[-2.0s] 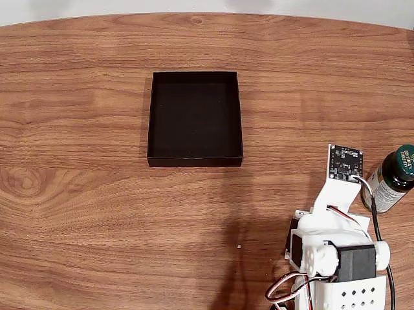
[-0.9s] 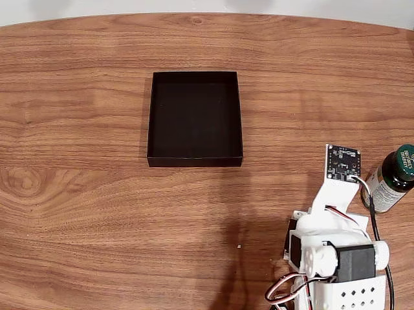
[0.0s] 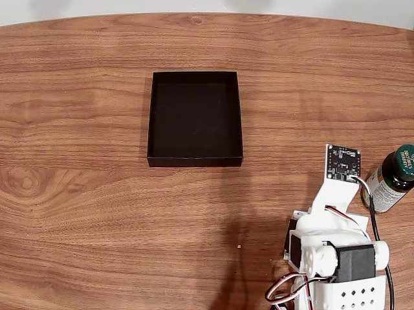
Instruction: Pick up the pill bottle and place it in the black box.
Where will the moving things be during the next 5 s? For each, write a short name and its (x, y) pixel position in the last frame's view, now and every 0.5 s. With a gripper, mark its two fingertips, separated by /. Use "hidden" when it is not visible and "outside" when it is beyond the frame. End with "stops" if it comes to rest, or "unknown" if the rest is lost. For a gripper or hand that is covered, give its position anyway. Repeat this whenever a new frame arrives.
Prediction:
gripper: (317, 149)/(317, 149) (317, 149)/(317, 149) (317, 149)/(317, 149) (298, 150)/(298, 150) (359, 127)/(357, 141) outside/(407, 154) outside outside outside outside outside

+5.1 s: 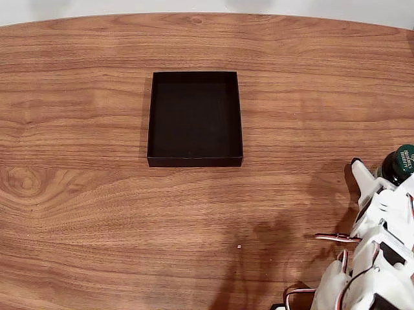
green pill bottle: (391, 179) (385, 171) (381, 167) (374, 160) (361, 143) (350, 128) (350, 128) (350, 128) (350, 128) (343, 124) (322, 113)
gripper: outside outside outside outside (406, 98)/(400, 115) (398, 82)/(393, 99) (406, 92)/(397, 118) (411, 96)/(395, 122) (401, 84)/(385, 107) (391, 72)/(384, 85) (383, 71)/(376, 82)

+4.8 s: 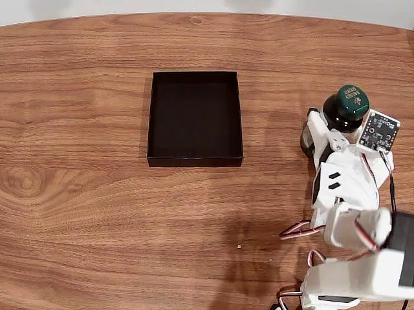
green pill bottle: (334, 120) (304, 102) (275, 83) (244, 80) (212, 81) (195, 84) (202, 91) (208, 93) (211, 90) stops
gripper: (380, 71)/(374, 83) (386, 59)/(378, 69) (331, 34)/(323, 44) (230, 32)/(223, 42) (214, 29)/(208, 39) (224, 35)/(217, 45) (234, 42)/(226, 53) (239, 42)/(230, 52) (239, 44)/(230, 54) (241, 49)/(227, 64) (245, 59)/(232, 80)

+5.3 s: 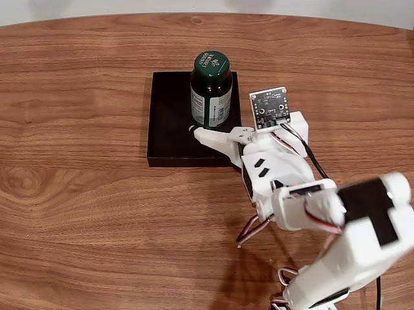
gripper: (264, 54)/(250, 77) (286, 60)/(276, 77) (294, 80)/(293, 84) (291, 126)/(291, 126) (283, 161)/(283, 161) (285, 156)/(285, 156) (282, 153)/(282, 153) stops

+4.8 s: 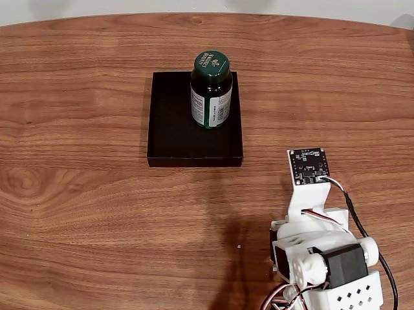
gripper: (282, 153)/(282, 153) (282, 153)/(282, 153) (282, 153)/(282, 153) (282, 153)/(282, 153) (282, 153)/(282, 153) (282, 153)/(282, 153) (282, 153)/(282, 153) (282, 153)/(282, 153) (282, 153)/(282, 153) (282, 153)/(282, 153) (260, 159)/(260, 159)

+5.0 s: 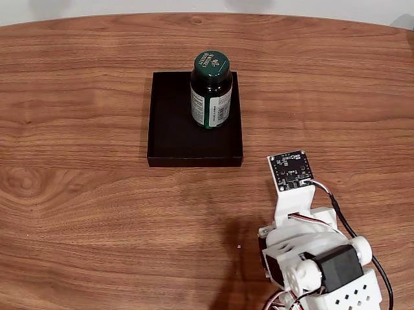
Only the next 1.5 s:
gripper: (260, 159)/(260, 159) (259, 159)/(259, 159) (259, 159)/(259, 159) (295, 151)/(295, 151)

